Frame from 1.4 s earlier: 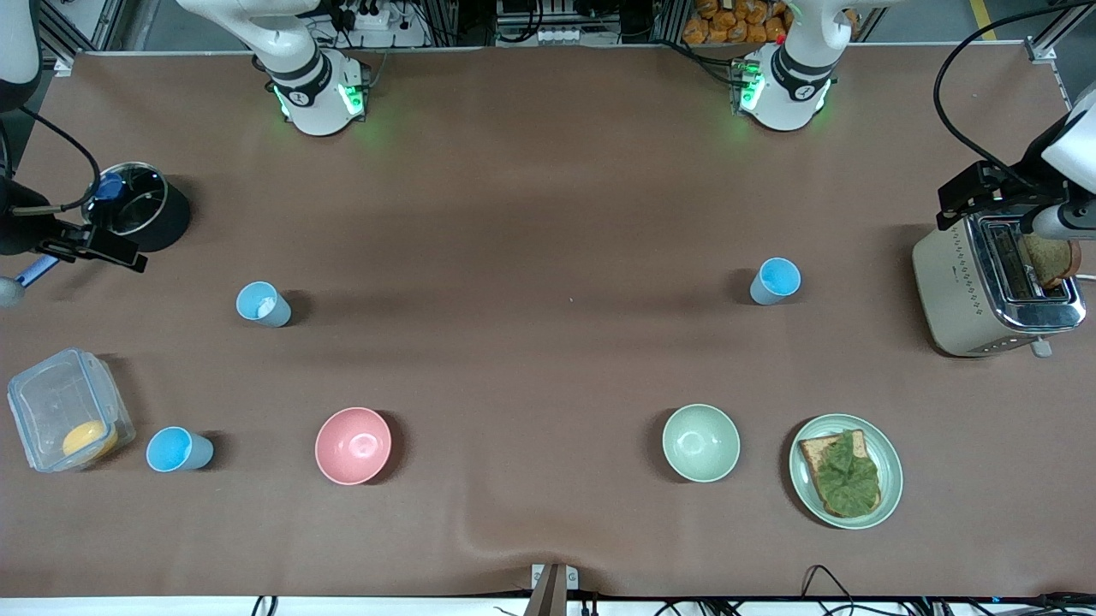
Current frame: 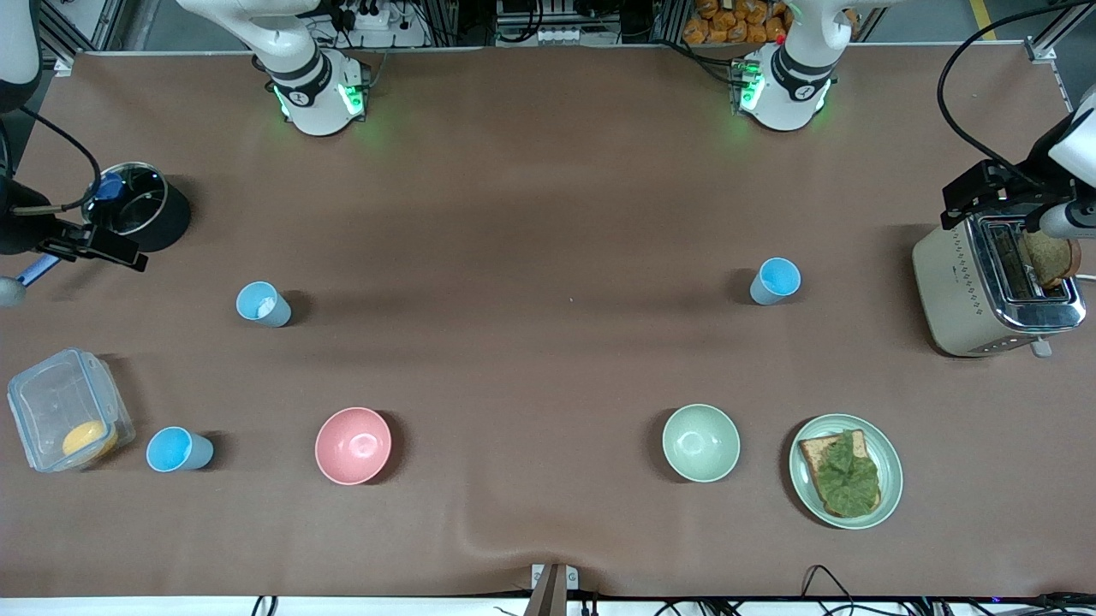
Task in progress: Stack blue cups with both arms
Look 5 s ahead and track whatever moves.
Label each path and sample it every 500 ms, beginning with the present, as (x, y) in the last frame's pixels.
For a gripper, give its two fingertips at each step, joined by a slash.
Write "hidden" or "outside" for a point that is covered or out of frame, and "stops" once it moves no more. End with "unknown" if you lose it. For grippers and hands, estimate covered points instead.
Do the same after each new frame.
light blue cup: (264, 305) (264, 305) (264, 305) (264, 305) (264, 305) (264, 305) (264, 305) (264, 305) (264, 305) (266, 302) (334, 301)
robot's left gripper: (947, 224)/(1024, 226) (947, 224)/(1025, 225) (948, 221)/(1026, 222) (949, 220)/(1027, 221) (949, 221)/(1027, 221) (950, 230)/(1024, 223) (949, 230)/(1023, 223) (946, 230)/(1020, 224) (931, 228)/(1005, 224) (932, 227)/(1006, 223) (898, 234)/(966, 230)
robot's right gripper: (80, 256)/(143, 265) (79, 256)/(142, 265) (80, 254)/(143, 263) (80, 254)/(143, 263) (94, 259)/(156, 265) (139, 293)/(190, 299) (190, 305)/(236, 308) (214, 310)/(258, 310) (223, 309)/(257, 308) (249, 300)/(250, 300) (298, 300)/(300, 300)

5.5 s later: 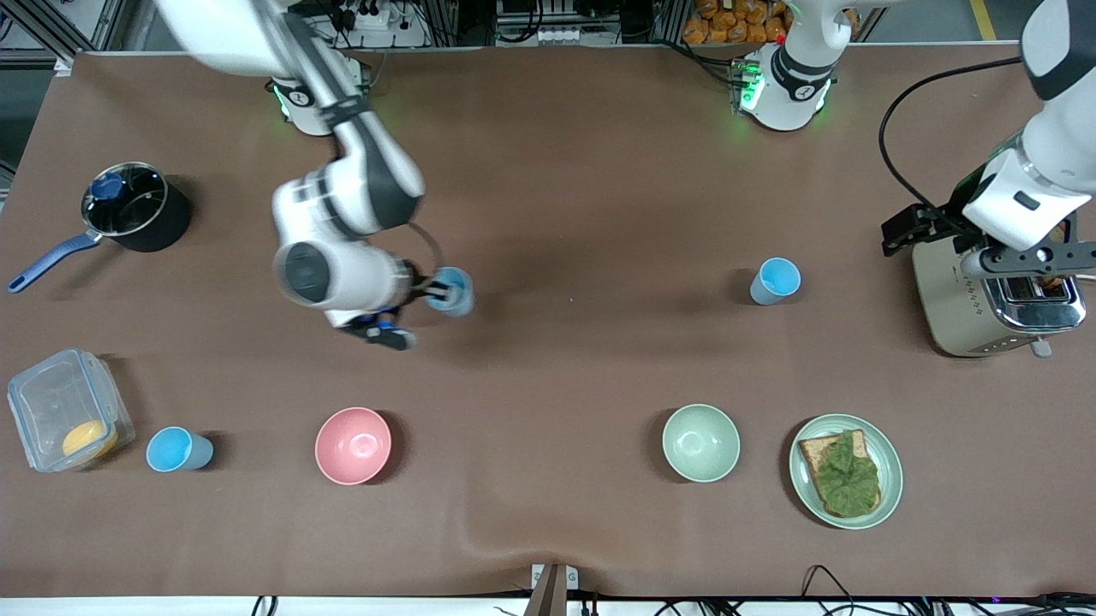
light blue cup: (450, 291) (549, 283) (568, 293) stops
light blue cup: (776, 281) (776, 281) (776, 281) (776, 281) (776, 281) (776, 281) (776, 281) (777, 282) (771, 286) (715, 282) (644, 264)
robot's left gripper: (888, 251)/(954, 247) (859, 262)/(918, 258) (836, 273)/(892, 270) (770, 290)/(821, 291) (744, 281)/(792, 282) (736, 274)/(780, 275) (735, 274)/(776, 274) (765, 276)/(774, 275) (771, 284)/(773, 284) (692, 267)/(693, 267) (584, 240)/(586, 241)
robot's right gripper: (434, 285)/(436, 285) (537, 275)/(539, 275) (555, 280)/(559, 281) (538, 285)/(574, 296) (452, 298)/(500, 316) (314, 294)/(367, 309) (204, 274)/(261, 285) (86, 231)/(150, 235) (85, 226)/(149, 230) (84, 229)/(148, 233) (75, 240)/(140, 245)

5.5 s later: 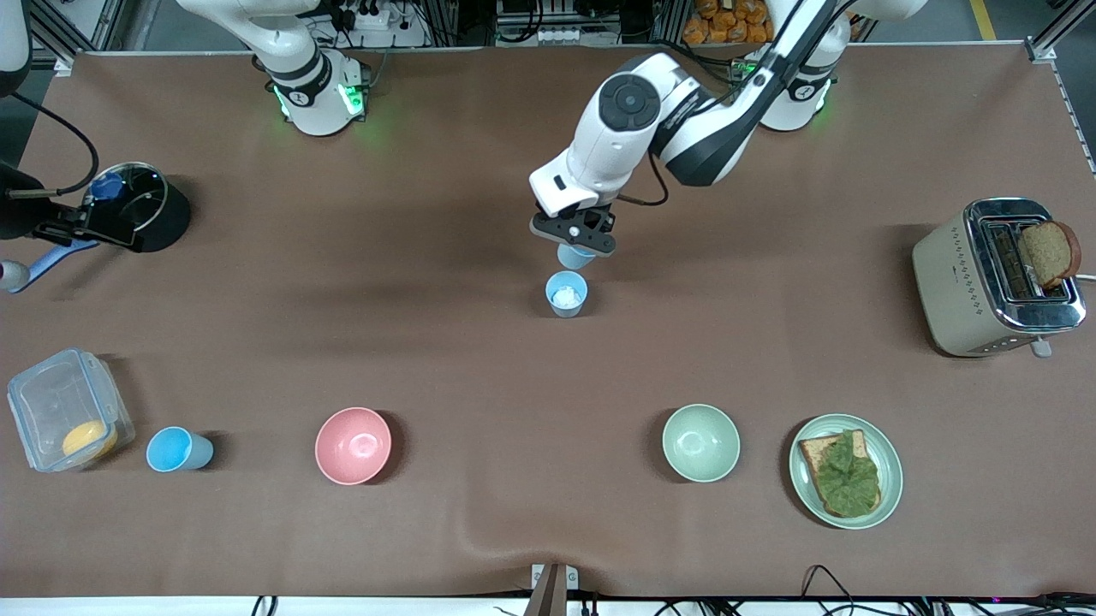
light blue cup: (577, 246) (571, 265) (569, 282) stops
robot's left gripper: (564, 232)/(566, 232) (553, 246)/(555, 247) (564, 267)/(565, 267) (565, 271)/(567, 271) (560, 274)/(565, 275) (565, 282)/(586, 287) (650, 288)/(705, 291) (802, 277)/(862, 267) (962, 220)/(1026, 207) (941, 197)/(1011, 189) (928, 219)/(999, 213)

